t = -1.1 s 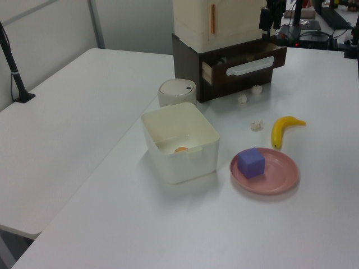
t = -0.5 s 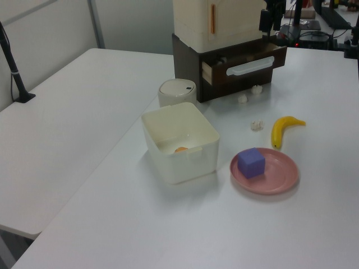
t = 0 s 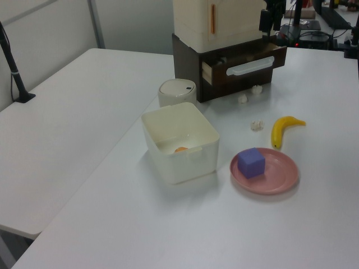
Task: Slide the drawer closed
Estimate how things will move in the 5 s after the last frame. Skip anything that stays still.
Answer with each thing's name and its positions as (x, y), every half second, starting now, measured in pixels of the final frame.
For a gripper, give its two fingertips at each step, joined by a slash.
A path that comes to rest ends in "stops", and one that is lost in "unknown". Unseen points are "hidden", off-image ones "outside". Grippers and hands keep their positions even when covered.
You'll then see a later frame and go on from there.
dark wooden drawer with white handle: (244, 63) (244, 63) (244, 63) (244, 63) (244, 63) (244, 63) (244, 63) (244, 63) (242, 61) (238, 58) (236, 55)
gripper: (276, 31)/(266, 42) (279, 33)/(269, 45) (279, 33)/(269, 45) (281, 37)/(271, 49) (286, 47)/(279, 55) (279, 66)/(279, 66) (268, 85)/(268, 85) (255, 85)/(255, 85) (251, 87)/(250, 87) (250, 70)/(250, 70) (251, 67)/(250, 67)

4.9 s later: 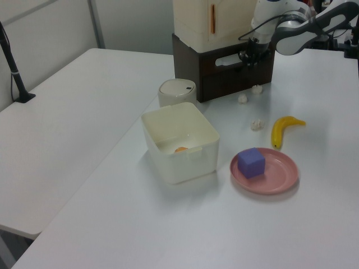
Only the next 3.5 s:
gripper: (250, 67)/(250, 67) (258, 71)/(258, 71) (271, 57)/(271, 57) (270, 42)/(270, 42) (272, 31)/(264, 37) (275, 26)/(262, 35) stops

